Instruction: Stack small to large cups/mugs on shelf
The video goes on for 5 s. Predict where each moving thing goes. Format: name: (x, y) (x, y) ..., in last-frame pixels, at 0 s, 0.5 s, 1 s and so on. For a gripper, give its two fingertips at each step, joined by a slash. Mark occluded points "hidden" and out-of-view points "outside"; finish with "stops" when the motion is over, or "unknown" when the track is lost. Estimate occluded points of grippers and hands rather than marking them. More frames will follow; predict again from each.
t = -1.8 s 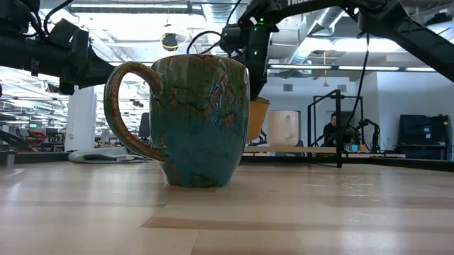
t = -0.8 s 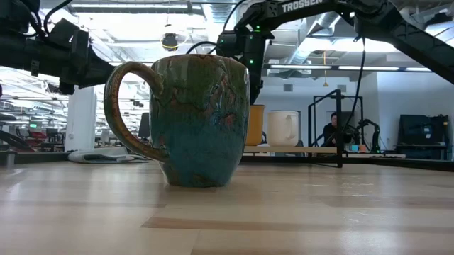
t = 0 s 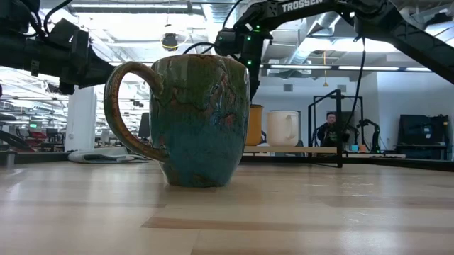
robot's right gripper: (242, 113)/(242, 112) (241, 113)/(242, 112) (239, 112)/(240, 111) (237, 112)/(238, 110) (240, 102)/(241, 100) (263, 87)/(265, 88) (262, 57)/(263, 60) (289, 2)/(290, 7) outside (315, 28)/(315, 33) (318, 52)/(318, 58)

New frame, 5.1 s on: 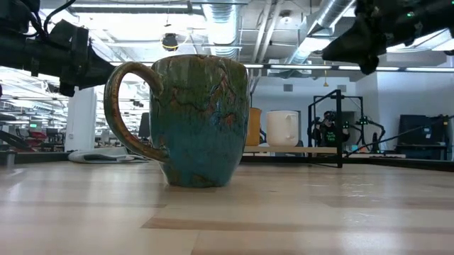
robot's left gripper: (118, 79)/(122, 75) (118, 79)/(122, 75) (124, 61)/(124, 54) (114, 2)/outside outside outside (218, 27)/(210, 16) (219, 46)/(212, 37) (217, 77)/(208, 71) (219, 100)/(208, 95) (230, 99)/(222, 95)
robot's right gripper: (322, 51)/(322, 57) (343, 50)/(342, 56) (347, 59)/(346, 64) (345, 63)/(345, 67) (344, 64)/(345, 68) (344, 66)/(345, 70) (344, 66)/(345, 70) (344, 66)/(345, 70) (344, 67)/(345, 71) (344, 70)/(345, 73) (345, 74)/(346, 78)

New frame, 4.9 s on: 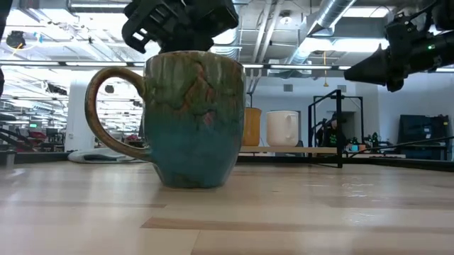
green and blue glazed mug: (185, 118) (185, 119) (199, 117) (202, 106) (201, 97) (196, 94) (195, 96) (194, 105) (195, 117) stops
robot's left gripper: (227, 102)/(218, 97) (224, 97)/(224, 97) (224, 103)/(224, 102) (221, 107)/(221, 107) (200, 79)/(200, 79) (191, 86)/(191, 85) (196, 79)/(196, 79) (192, 94)/(192, 94) (194, 106)/(194, 106) stops
robot's right gripper: (345, 74)/(346, 77) (345, 77)/(346, 80) (346, 79)/(347, 82) (347, 83)/(348, 86) stops

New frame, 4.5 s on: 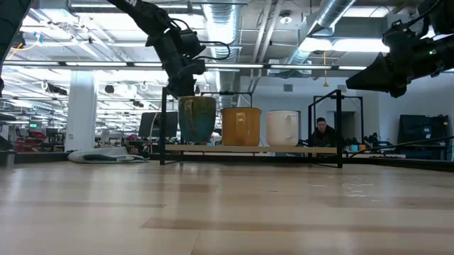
robot's left gripper: (195, 106)/(195, 106) (195, 106)/(195, 106) (194, 106)/(194, 106) (196, 112)/(196, 112) (198, 111)/(198, 111) (197, 113)/(199, 112) (197, 113)/(199, 112) (197, 113)/(201, 111) (197, 113)/(201, 111) (197, 91)/(202, 88) (190, 11)/(192, 2)
robot's right gripper: (347, 83)/(348, 86) (347, 83)/(348, 86) (347, 83)/(348, 86) (347, 83)/(348, 86) (347, 83)/(348, 86) (347, 83)/(348, 86) (347, 83)/(348, 86) (347, 83)/(348, 86) (347, 83)/(348, 86) (347, 83)/(348, 86) (343, 64)/(344, 68)

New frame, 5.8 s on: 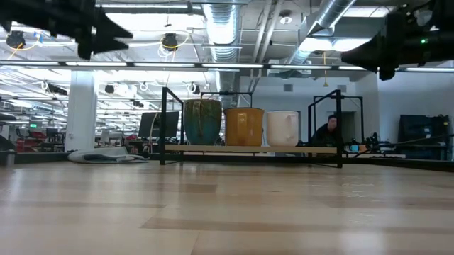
robot's left gripper: (129, 45)/(132, 37) (117, 61)/(121, 53) (114, 74)/(119, 66) (118, 85)/(123, 77) (118, 92)/(123, 84) stops
robot's right gripper: (341, 54)/(342, 58) (342, 64)/(343, 68) (347, 61)/(347, 65) (347, 64)/(347, 68) (346, 73)/(347, 77) (346, 82)/(347, 85) stops

